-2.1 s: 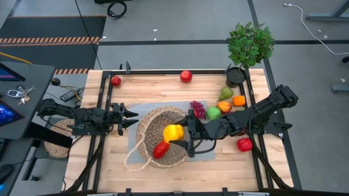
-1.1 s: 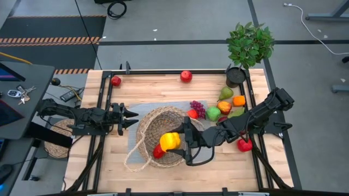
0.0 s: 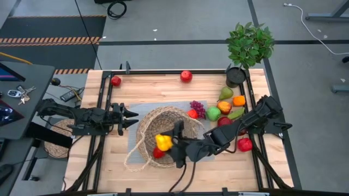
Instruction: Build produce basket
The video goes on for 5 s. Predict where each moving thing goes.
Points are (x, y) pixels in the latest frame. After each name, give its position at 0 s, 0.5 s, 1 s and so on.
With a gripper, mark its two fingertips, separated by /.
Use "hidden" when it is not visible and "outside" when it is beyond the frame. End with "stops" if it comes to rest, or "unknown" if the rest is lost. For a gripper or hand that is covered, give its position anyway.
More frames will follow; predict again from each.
yellow bell pepper: (165, 143) (160, 137) (161, 134) (163, 131) (165, 128) (170, 128) (174, 128) (177, 128) stops
robot's right gripper: (161, 148)/(160, 133) (157, 143)/(156, 130) (163, 146)/(161, 133) (162, 141)/(160, 129) (162, 137)/(161, 123) (164, 138)/(164, 124) (163, 141)/(162, 124) (178, 132)/(178, 114) (199, 116)/(200, 100) (207, 110)/(210, 95) (207, 109)/(212, 97)

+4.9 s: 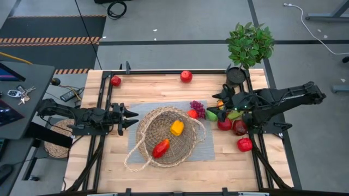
bright green fruit: (213, 113) (213, 113) (213, 113) (213, 113) (213, 113) (213, 113) (206, 107) (199, 100) (188, 103) (177, 111) (172, 117)
robot's right gripper: (207, 109)/(212, 97) (205, 107)/(212, 98) (203, 109)/(212, 100) (211, 112)/(221, 105) (208, 115)/(217, 108) (209, 115)/(216, 109) (204, 108)/(212, 100) (194, 103)/(201, 93) (188, 108)/(194, 95) (171, 120)/(178, 104) (161, 131)/(165, 115)

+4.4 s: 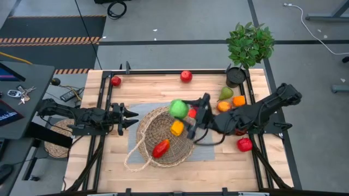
bright green fruit: (178, 109) (173, 116) (167, 123) (162, 128) (158, 131) (160, 131) (162, 133) (162, 122) (161, 119) stops
robot's right gripper: (175, 117)/(181, 102) (162, 129)/(167, 113) (161, 136)/(164, 120) (161, 140)/(160, 127) (159, 138)/(155, 133) (162, 139)/(158, 131) (162, 140)/(159, 127) (162, 136)/(161, 120) (177, 114)/(180, 96) (201, 107)/(207, 92) (213, 121)/(220, 109)

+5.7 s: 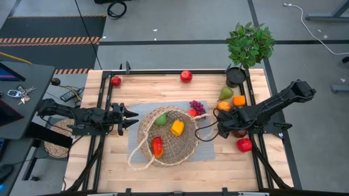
dark red apple: hidden hidden hidden (214, 117) (208, 107) (202, 102) (195, 102) (188, 112) (181, 118) (175, 122) (168, 126)
robot's right gripper: (220, 128)/(227, 117) (218, 128)/(224, 118) (214, 129)/(219, 118) (209, 121)/(215, 110) (203, 109)/(210, 97) (195, 107)/(202, 94) (191, 106)/(197, 91) (187, 116)/(190, 98) (177, 132)/(177, 114) (170, 135)/(171, 118) (168, 138)/(168, 122)

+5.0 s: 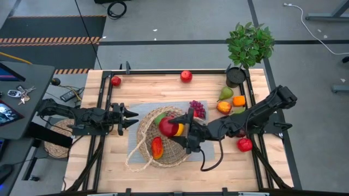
dark red apple: (168, 126) (163, 130) (163, 134) (168, 140) (174, 145) (176, 146) (178, 146) stops
robot's right gripper: (168, 138)/(168, 122) (160, 141)/(160, 126) (157, 140)/(156, 126) (159, 143)/(158, 128) (157, 141)/(157, 124) (163, 128)/(166, 111) (185, 107)/(193, 92) (205, 102)/(215, 90) (213, 109)/(223, 100) (217, 109)/(227, 102) (219, 110)/(229, 104)

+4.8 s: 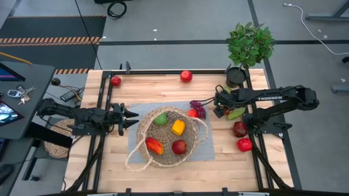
yellow-red peach: (224, 108) (224, 108) (214, 102) (204, 97) (194, 99) (184, 101) (171, 116) (166, 125) (165, 127) (162, 128) (162, 128)
robot's right gripper: (219, 110)/(229, 103) (218, 111)/(227, 105) (209, 106)/(217, 99) (200, 99)/(208, 90) (193, 102)/(201, 90) (180, 107)/(187, 94) (166, 125)/(171, 109) (163, 133)/(167, 117) (165, 135)/(167, 119) (161, 135)/(163, 119) (161, 136)/(162, 120)

